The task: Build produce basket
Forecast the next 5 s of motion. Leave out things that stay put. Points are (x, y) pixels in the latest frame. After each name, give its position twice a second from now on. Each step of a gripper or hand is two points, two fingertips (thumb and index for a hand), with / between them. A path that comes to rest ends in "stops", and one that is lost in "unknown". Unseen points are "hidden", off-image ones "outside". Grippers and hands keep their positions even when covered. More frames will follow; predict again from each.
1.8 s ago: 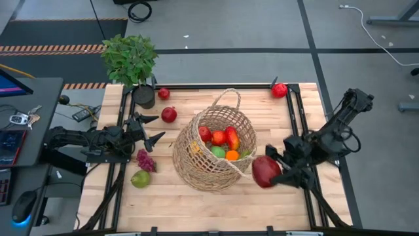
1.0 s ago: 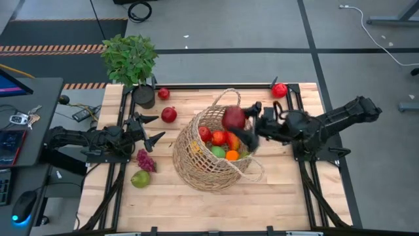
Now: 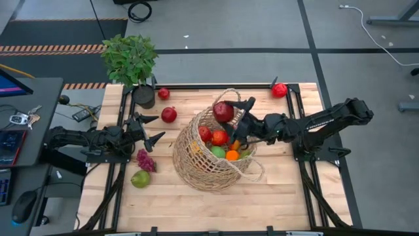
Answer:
dark red apple: (223, 112) (225, 103) (226, 98) (227, 94) (227, 93) (227, 92) (223, 98) (220, 102) (217, 114) (219, 124) (216, 134)
robot's right gripper: (216, 119)/(224, 101) (217, 107)/(228, 96) (225, 88)/(224, 98) (227, 85)/(222, 96) (232, 79)/(222, 93) (230, 82)/(221, 94) (222, 92)/(218, 98) (215, 103)/(219, 98) (214, 110)/(217, 106) (215, 130)/(220, 116) (215, 147)/(217, 130)

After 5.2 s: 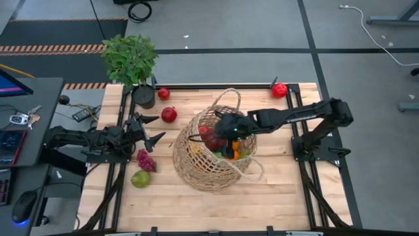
bright red pomegranate: (280, 90) (280, 90) (280, 90) (280, 90) (280, 90) (280, 90) (280, 90) (280, 90) (280, 90) (281, 94) (274, 106)
human hand: outside outside outside outside outside outside (286, 222)/(308, 220) (287, 221)/(308, 219) (290, 229)/(317, 214) (297, 235)/(317, 221) outside
robot's right gripper: (213, 151)/(214, 134) (215, 140)/(218, 122) (239, 131)/(245, 117) (252, 115)/(262, 105) (261, 95)/(274, 92) (259, 91)/(271, 87) (263, 78)/(276, 75) (266, 75)/(280, 74) (271, 91)/(282, 82) (271, 95)/(283, 87) (262, 106)/(274, 100)

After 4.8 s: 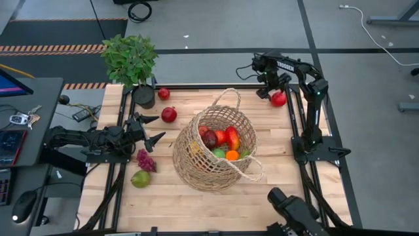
bright red pomegranate: (278, 99) (268, 115) (268, 115) (268, 114) (268, 113) (268, 112) (268, 111) (264, 109) (260, 107) (256, 99) (253, 90)
robot's right gripper: (269, 102)/(281, 94) (253, 111)/(264, 103) (238, 95)/(248, 87) (247, 97)/(259, 89) (257, 106)/(270, 100) (262, 109)/(277, 106) (261, 112)/(275, 112) (256, 111)/(269, 110) (255, 106)/(267, 104) (251, 105)/(261, 104) (257, 89)/(255, 88)

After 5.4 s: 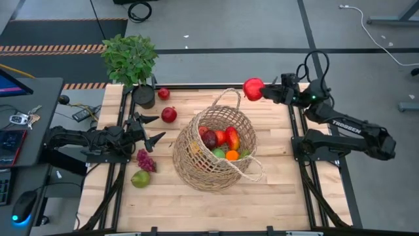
bright red pomegranate: (254, 89) (247, 96) (243, 98) (234, 107) (228, 116) (229, 123) (233, 131) (237, 139) (234, 135) (228, 123) (233, 104)
robot's right gripper: (260, 88)/(253, 88) (254, 94)/(246, 94) (250, 98)/(243, 96) (239, 106)/(236, 100) (230, 117)/(229, 110) (231, 135)/(233, 127) (238, 144)/(243, 137) (238, 143)/(243, 136) (237, 145)/(241, 138) (229, 121)/(231, 125) (251, 79)/(235, 86)

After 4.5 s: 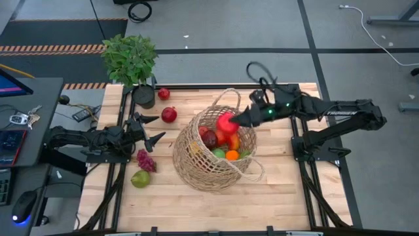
bright red pomegranate: (228, 123) (233, 104) (236, 91) (225, 124) (221, 142) (220, 149) (220, 146) (221, 142) (222, 143) stops
robot's right gripper: (229, 121)/(231, 125) (251, 79)/(235, 86) (247, 84)/(233, 91) (223, 124)/(227, 127) (215, 141)/(226, 142) (213, 157)/(223, 150) (213, 153)/(223, 147) (223, 138)/(233, 131) (237, 148)/(233, 129) (225, 139)/(230, 121) (245, 126)/(250, 111)

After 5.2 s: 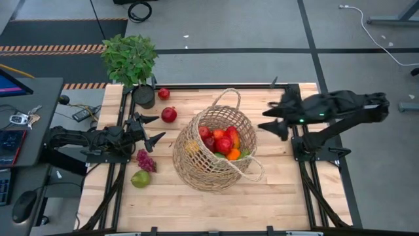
robot's left gripper: (159, 117)/(165, 132) (159, 117)/(165, 132) (159, 117)/(165, 132) (159, 117)/(165, 132) (159, 117)/(165, 132) (159, 117)/(165, 132) (159, 117)/(165, 132) (159, 117)/(165, 132) (160, 120)/(164, 128) (161, 123)/(163, 126) (165, 133)/(163, 137)
robot's right gripper: (258, 127)/(262, 115) (270, 138)/(266, 128) (291, 147)/(279, 136) (298, 154)/(281, 147) (294, 157)/(277, 151) (279, 153)/(268, 147) (273, 158)/(264, 151) (273, 159)/(264, 151) (270, 162)/(264, 146) stops

